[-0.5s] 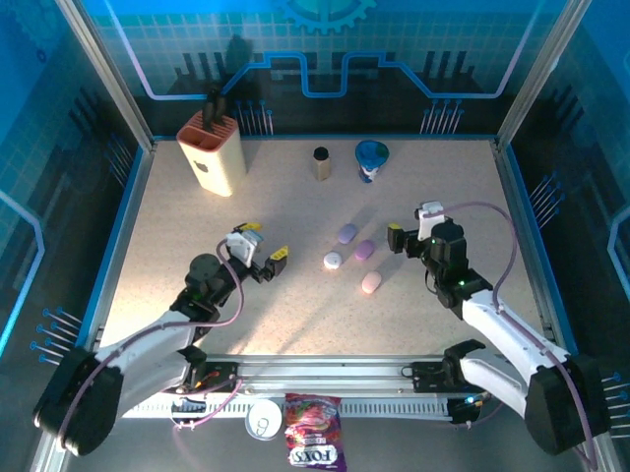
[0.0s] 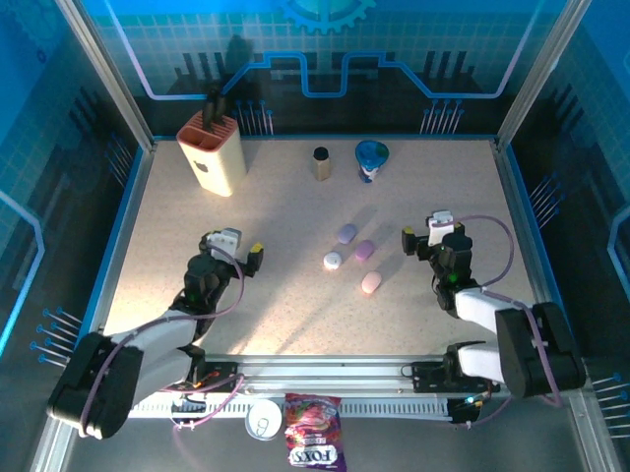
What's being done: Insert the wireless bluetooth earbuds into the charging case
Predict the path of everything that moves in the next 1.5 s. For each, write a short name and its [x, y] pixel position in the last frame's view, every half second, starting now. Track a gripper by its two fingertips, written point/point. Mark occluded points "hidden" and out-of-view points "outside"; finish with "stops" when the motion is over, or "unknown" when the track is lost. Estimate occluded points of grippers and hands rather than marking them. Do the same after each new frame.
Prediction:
robot's left gripper: [224, 233]/[256, 243] [202, 229]/[236, 231] [208, 219]/[240, 220] [208, 216]/[240, 217]

